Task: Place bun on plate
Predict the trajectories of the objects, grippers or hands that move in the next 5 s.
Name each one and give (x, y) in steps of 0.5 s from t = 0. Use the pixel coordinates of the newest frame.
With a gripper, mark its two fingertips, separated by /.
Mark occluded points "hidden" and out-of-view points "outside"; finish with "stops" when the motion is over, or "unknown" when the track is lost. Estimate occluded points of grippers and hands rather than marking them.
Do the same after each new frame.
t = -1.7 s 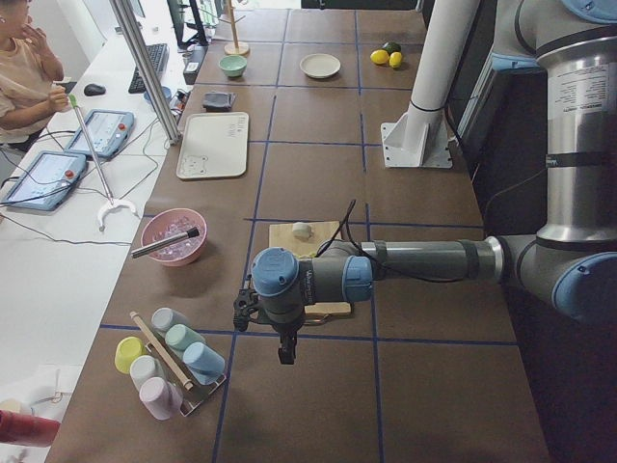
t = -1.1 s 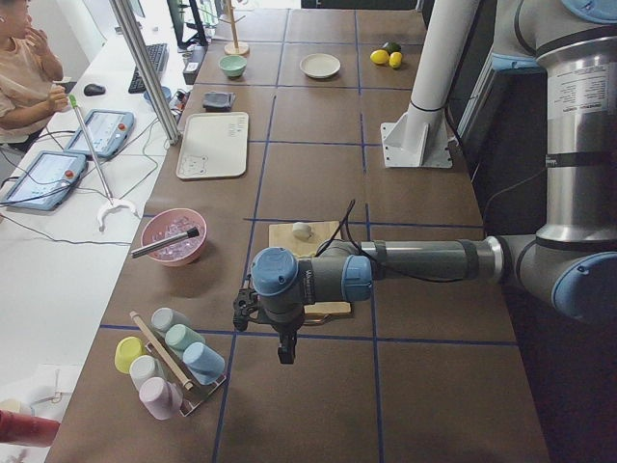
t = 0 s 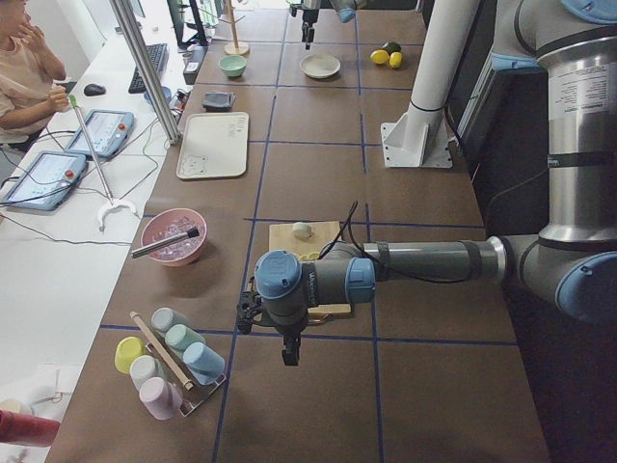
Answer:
round cream plate: (320, 66) (320, 66) (320, 66) (320, 66) (320, 68) (314, 89) (309, 109) (311, 138) stops
robot's left gripper: (296, 358)/(299, 322) (297, 358)/(300, 322) (297, 358)/(300, 322) (296, 357)/(299, 321) (297, 357)/(300, 321) (298, 358)/(301, 322) (306, 362)/(307, 326) (307, 363)/(309, 327) (307, 363)/(308, 327) (306, 361)/(308, 325) (297, 357)/(301, 321)
robot's right gripper: (308, 48)/(305, 41) (314, 58)/(310, 50) (318, 59)/(315, 53) (318, 57)/(318, 56) (316, 56)/(316, 56) (309, 64)/(309, 64) (306, 97)/(305, 96) (310, 124)/(310, 123) (311, 127)/(311, 125) (300, 113)/(299, 105) (295, 66)/(291, 55)

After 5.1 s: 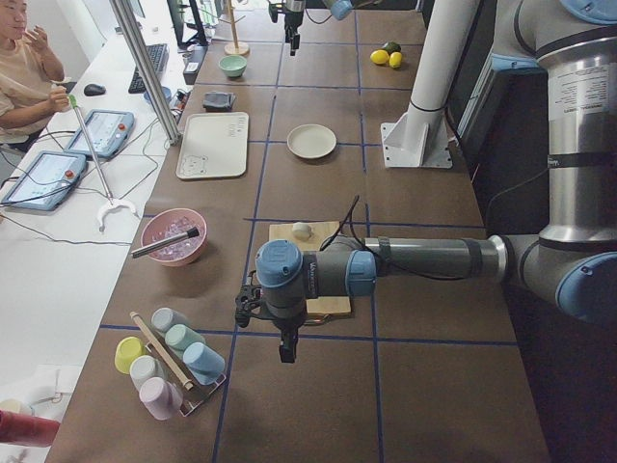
white bun: (302, 231) hidden hidden hidden hidden (302, 231) (302, 231) (302, 231) (300, 200) (298, 166) (305, 144)
robot's left gripper: (293, 356)/(297, 320) (279, 349)/(286, 314) (247, 326)/(262, 294) (247, 280)/(260, 253) (274, 245)/(283, 221) (289, 241)/(295, 219) (294, 241)/(300, 220) (297, 238)/(300, 228) (299, 226)/(300, 222) (292, 177)/(292, 174) (299, 141)/(299, 139)
robot's right gripper: (294, 58)/(289, 46) (300, 20)/(295, 9) (322, 5)/outside stops

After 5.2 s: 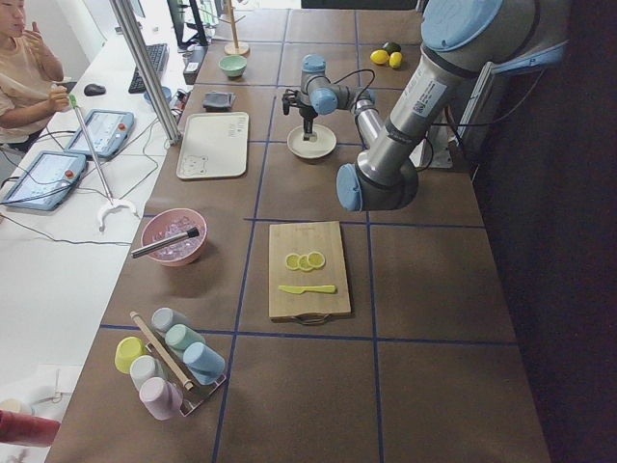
robot's left gripper: (307, 140)/(307, 138) (317, 140)/(317, 138) (318, 144)/(318, 138) (316, 146)/(317, 132) (310, 143)/(311, 129) (299, 164)/(303, 148) (291, 197)/(292, 177) (284, 252)/(289, 225) (282, 324)/(293, 291) (294, 348)/(302, 312) (299, 358)/(306, 321)

